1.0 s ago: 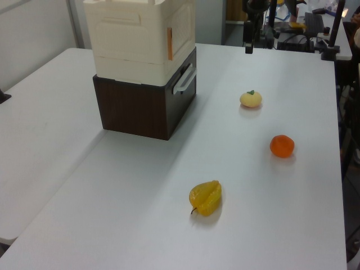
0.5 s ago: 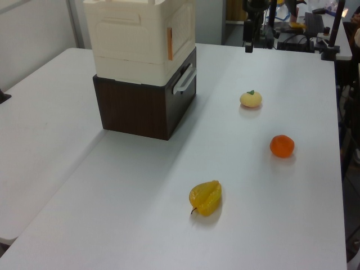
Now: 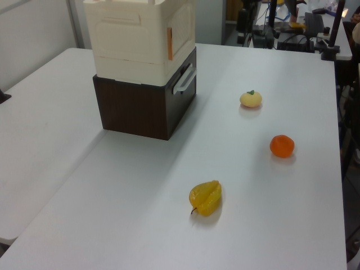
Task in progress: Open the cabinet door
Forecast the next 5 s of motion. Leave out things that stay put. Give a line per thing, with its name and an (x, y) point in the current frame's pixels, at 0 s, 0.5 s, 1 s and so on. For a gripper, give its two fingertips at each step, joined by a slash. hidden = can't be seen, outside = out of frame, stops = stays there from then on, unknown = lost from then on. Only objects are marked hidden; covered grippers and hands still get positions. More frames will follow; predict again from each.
cream cabinet door with orange handle: (181, 31) (181, 31) (181, 31) (181, 31) (181, 31) (181, 31) (181, 31) (181, 31) (184, 31) (192, 32) (198, 31)
gripper: (248, 34)/(241, 44) (210, 36)/(203, 46) (186, 32)/(178, 41) (179, 34)/(172, 42) (175, 39)/(171, 47) (174, 43)/(171, 48) (174, 43)/(172, 46) (176, 44)/(175, 46) (184, 45)/(182, 47) (206, 41)/(200, 51) (222, 18)/(214, 30)

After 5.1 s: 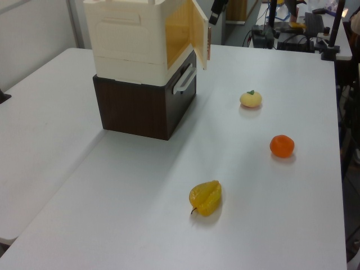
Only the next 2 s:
cream cabinet door with orange handle: (199, 31) (202, 30) (206, 30) (216, 27) (227, 23)
gripper: (221, 11)/(213, 23) (208, 8)/(199, 19) (203, 23)/(195, 34) (223, 24)/(215, 36) (242, 27)/(235, 40)

